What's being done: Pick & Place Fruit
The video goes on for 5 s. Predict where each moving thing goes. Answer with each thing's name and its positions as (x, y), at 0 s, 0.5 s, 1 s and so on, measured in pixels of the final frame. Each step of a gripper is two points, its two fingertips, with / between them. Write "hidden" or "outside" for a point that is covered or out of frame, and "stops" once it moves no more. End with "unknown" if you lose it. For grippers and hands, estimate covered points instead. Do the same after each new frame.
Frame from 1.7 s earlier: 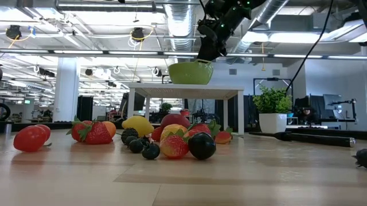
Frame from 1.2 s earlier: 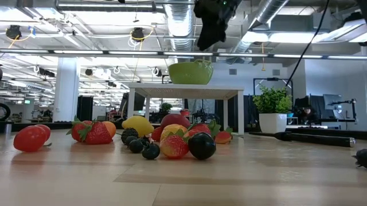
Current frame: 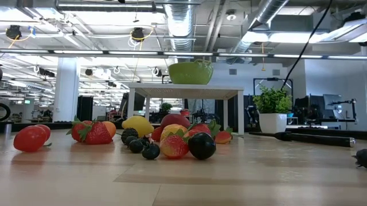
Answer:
red strawberry: hidden hidden hidden hidden hidden (363, 143) (356, 143) (346, 143) (301, 115) (247, 81) (194, 47)
robot's right gripper: outside outside/(341, 4) outside outside outside outside/(361, 154) outside/(361, 154) (353, 152)/(343, 152) (276, 131)/(273, 133) (211, 82)/(210, 86) (177, 44)/(178, 47)

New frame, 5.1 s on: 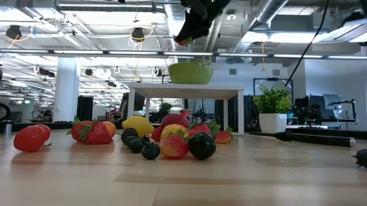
green bowl with handles: (190, 73) (190, 73) (190, 73) (190, 73) (192, 71) (199, 74) (203, 109) (189, 116) stops
red strawberry: (183, 41) (197, 58) hidden hidden hidden hidden (108, 132) stops
small orange peach: hidden hidden hidden hidden hidden hidden (262, 129) (291, 131) stops
brown kiwi: hidden hidden hidden hidden hidden hidden (285, 96) (303, 127) stops
large leafy strawberry: (96, 133) (96, 133) (96, 133) (96, 133) (96, 133) (89, 133) (54, 136) (42, 137) stops
red cherry tomato: (30, 139) (30, 139) (30, 139) (30, 139) (30, 139) (25, 139) (5, 140) (1, 140) stops
yellow-orange apricot: (106, 130) (106, 130) (106, 130) (106, 130) (106, 130) (102, 131) (81, 134) (72, 134) stops
robot's right gripper: (177, 42)/(179, 44) (193, 58)/(196, 60) (198, 63)/(201, 64) (197, 62)/(202, 64) (197, 58)/(200, 62) (192, 39)/(194, 43) (201, 49)/(202, 51) (216, 44)/(217, 45) (228, 30)/(228, 32) (213, 40)/(211, 42) (210, 81)/(204, 83)

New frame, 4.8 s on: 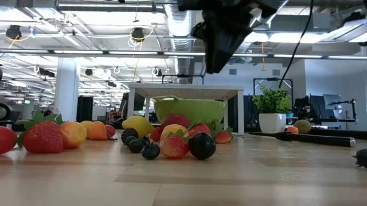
green bowl with handles: (189, 116) (189, 116) (189, 116) (189, 116) (190, 116) (191, 116) (193, 116) (193, 110) (191, 87) (189, 56) (190, 63)
robot's right gripper: (215, 74)/(210, 75) (202, 81)/(196, 83) (211, 106)/(204, 106) (207, 106)/(204, 106) (204, 106)/(202, 106) (205, 105)/(205, 105) (206, 103)/(206, 103) (203, 89)/(203, 89) (204, 75)/(204, 75) (197, 19)/(197, 19) (191, 42)/(191, 42)

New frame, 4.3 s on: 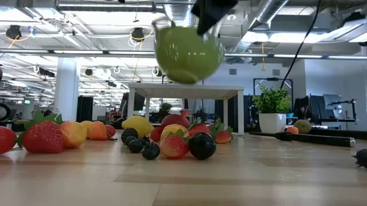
green bowl with handles: (189, 53) (190, 60) (190, 68) (190, 73) (187, 73) stops
robot's right gripper: (201, 35)/(201, 35) (192, 29)/(192, 29) (191, 50)/(191, 50) (193, 67)/(193, 67) (190, 65)/(189, 65) (193, 45)/(192, 47) (244, 36)/(245, 41) (275, 67)/(280, 68) (285, 98)/(295, 98) (287, 114)/(298, 112) (285, 120)/(298, 119)

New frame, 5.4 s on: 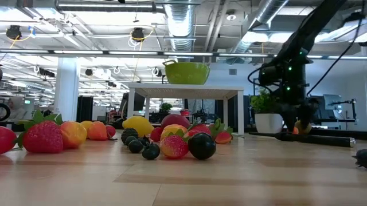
small orange peach: (292, 132) (292, 132) (292, 132) (291, 132) (289, 132) (289, 132) (290, 131) (284, 117) (247, 69) (207, 52) hidden
plant in white pot: (269, 110) (265, 110) (263, 110) stops
robot's right gripper: (290, 133)/(302, 130) (285, 132)/(296, 129) (281, 129)/(293, 128) (284, 130)/(294, 129) (285, 136)/(293, 133) (287, 135)/(291, 133) (288, 134)/(291, 133) (282, 121)/(284, 120) (246, 72)/(249, 74) (200, 46)/(202, 49) (190, 67)/(193, 69)

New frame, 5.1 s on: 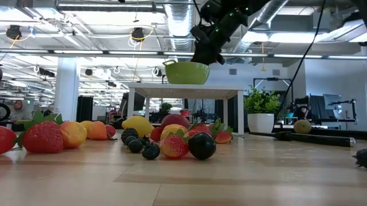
robot's right gripper: (190, 68)/(193, 70) (189, 65)/(195, 71) (226, 52)/(232, 57) (267, 62)/(274, 60) (291, 95)/(304, 91) (290, 103)/(306, 100) (285, 110)/(301, 108) (275, 93)/(287, 93) (272, 89)/(276, 89) (294, 93)/(294, 93) (295, 101)/(297, 100)

